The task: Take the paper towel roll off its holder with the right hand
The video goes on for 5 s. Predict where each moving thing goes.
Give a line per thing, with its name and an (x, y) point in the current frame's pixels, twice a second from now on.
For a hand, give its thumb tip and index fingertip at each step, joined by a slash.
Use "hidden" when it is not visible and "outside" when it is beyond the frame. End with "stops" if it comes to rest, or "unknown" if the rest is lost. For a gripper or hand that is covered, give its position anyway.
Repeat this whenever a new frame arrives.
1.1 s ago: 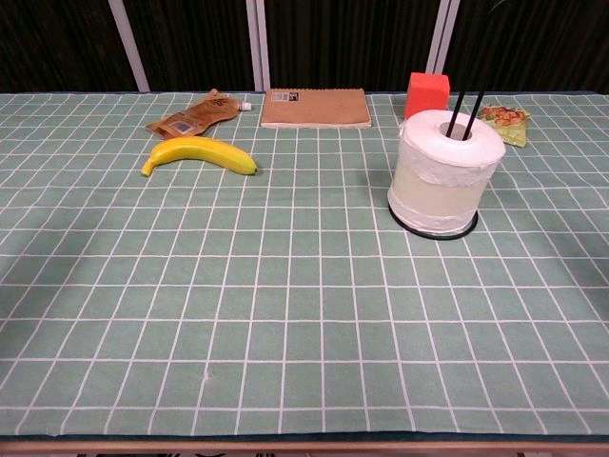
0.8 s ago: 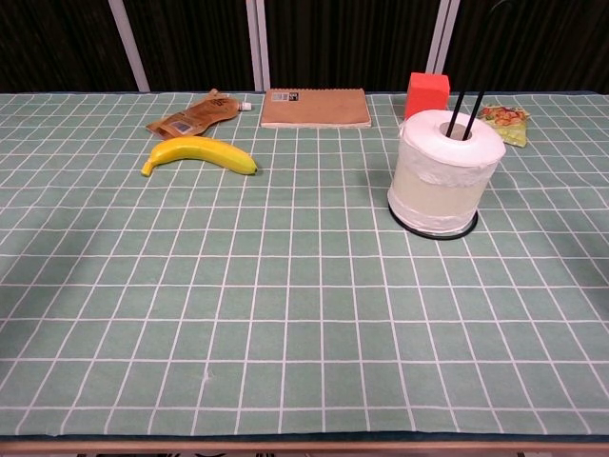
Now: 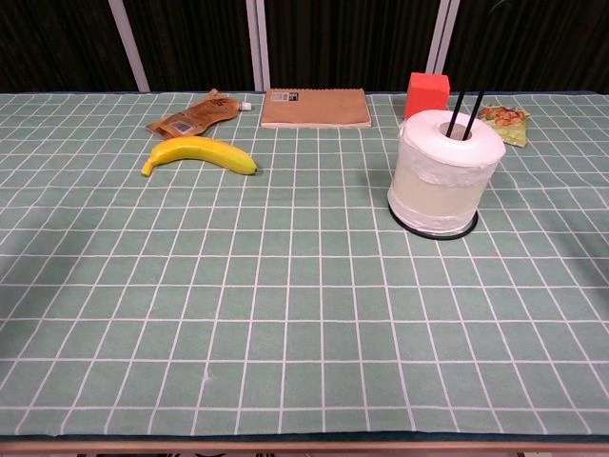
white paper towel roll: (444, 171) (444, 171) (444, 171) (441, 170) (440, 155) (441, 127) hidden hidden hidden (588, 196) (481, 230)
black wire towel holder: (452, 149) (452, 149) (452, 149) (449, 148) (443, 144) (435, 140) stops
right robot hand: outside (545, 197)/(559, 130) (508, 198)/(524, 136) (454, 196)/(474, 141) (435, 178)/(458, 126) (434, 149)/(459, 97) outside outside outside outside (483, 267)/(501, 190)

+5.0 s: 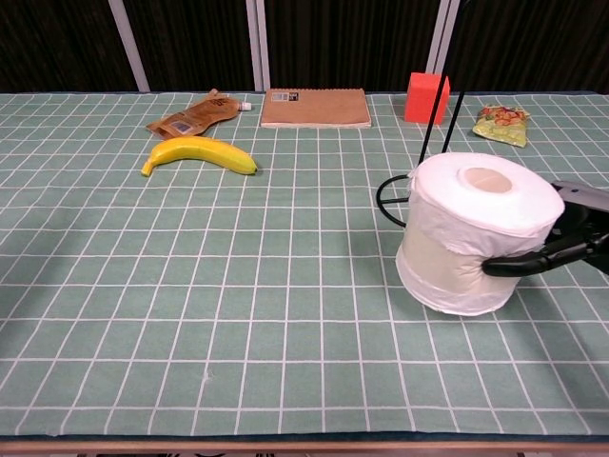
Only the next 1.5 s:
white paper towel roll: (474, 232) (448, 236) (445, 245) (445, 245)
right robot hand: (483, 267)/(501, 190) (459, 271)/(475, 191) (467, 282)/(481, 194) outside

